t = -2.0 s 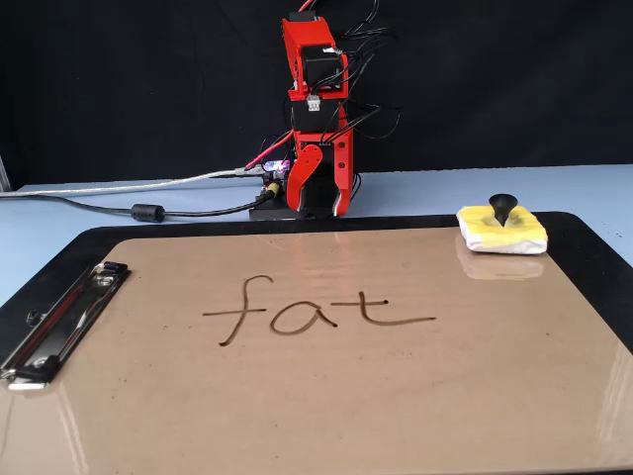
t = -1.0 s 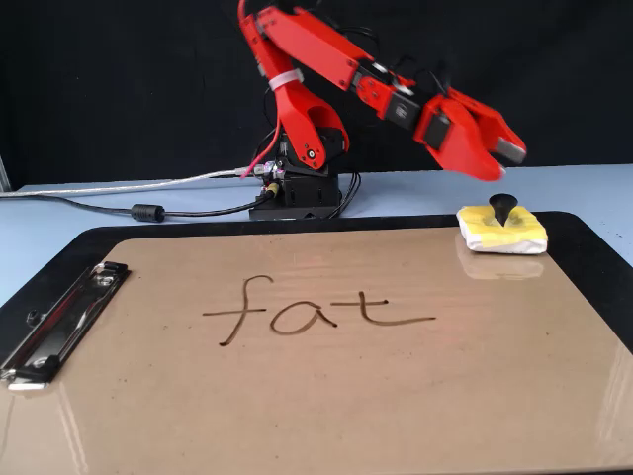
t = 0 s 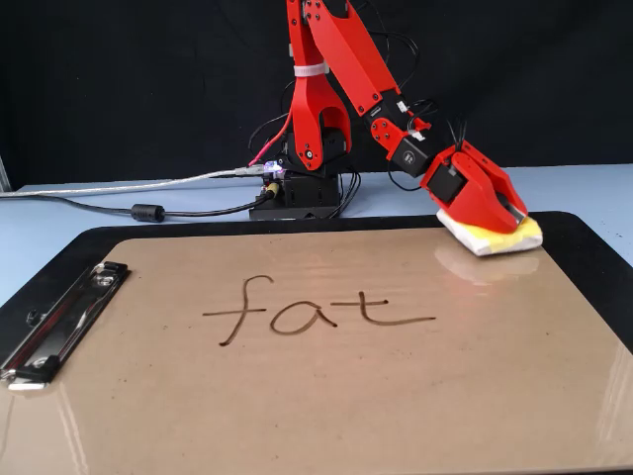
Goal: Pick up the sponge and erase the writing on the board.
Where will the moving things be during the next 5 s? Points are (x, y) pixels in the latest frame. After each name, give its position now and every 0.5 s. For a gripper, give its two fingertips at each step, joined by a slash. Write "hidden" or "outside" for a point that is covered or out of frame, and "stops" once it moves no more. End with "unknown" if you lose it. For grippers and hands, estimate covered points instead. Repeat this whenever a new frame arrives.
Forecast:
yellow and white sponge with black knob: (491, 229) (343, 221) (251, 226) (217, 277) (203, 307) (240, 279) (241, 290) (235, 311) (276, 289) (264, 273) (247, 284)
red robot gripper: (513, 229)/(524, 218) (338, 222)/(353, 220) (227, 226)/(243, 229) (185, 273)/(200, 276) (168, 302)/(183, 307) (213, 278)/(227, 281) (215, 291)/(229, 294) (207, 311)/(222, 314) (255, 289)/(270, 291) (240, 272)/(254, 273) (220, 283)/(234, 285)

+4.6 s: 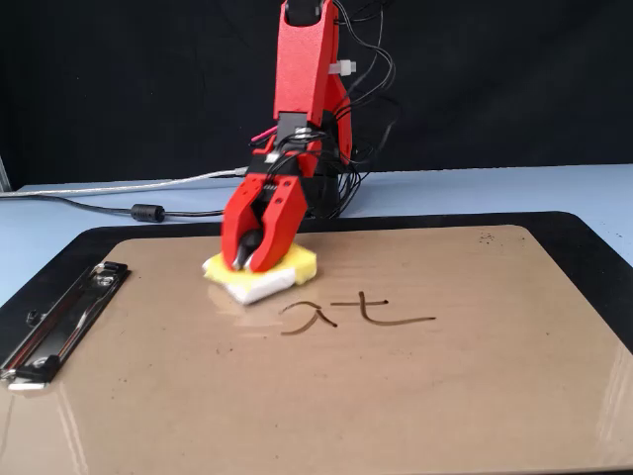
yellow and white sponge with black knob: (260, 269) (243, 288) (303, 309) (312, 293) (300, 277) (309, 265) (339, 262) (346, 255) (318, 260) (342, 276) (381, 294)
red robot gripper: (234, 267)/(248, 269) (217, 287)/(230, 289) (285, 311)/(302, 311) (297, 296)/(313, 295) (289, 284)/(307, 285) (298, 272)/(314, 272) (334, 269)/(350, 267) (342, 262)/(358, 260) (307, 266)/(322, 265) (335, 282)/(351, 280) (381, 300)/(399, 297)

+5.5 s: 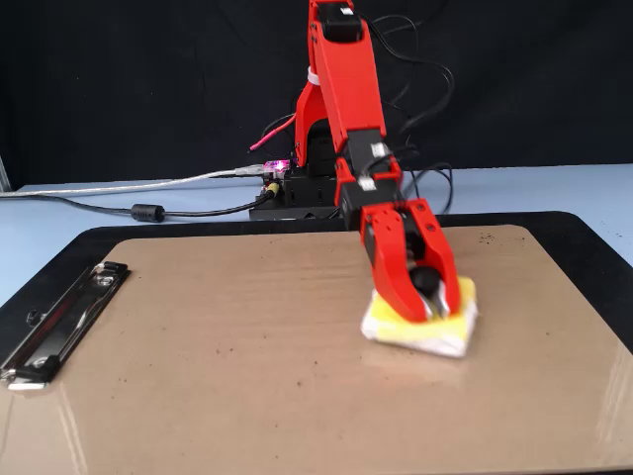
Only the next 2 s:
yellow and white sponge with black knob: (419, 313) (467, 275) (514, 237) (523, 219) (484, 229)
red robot gripper: (427, 319)/(446, 315) (482, 279)/(498, 271) (537, 239)/(550, 228) (550, 213)/(564, 199) (510, 210)/(530, 193)

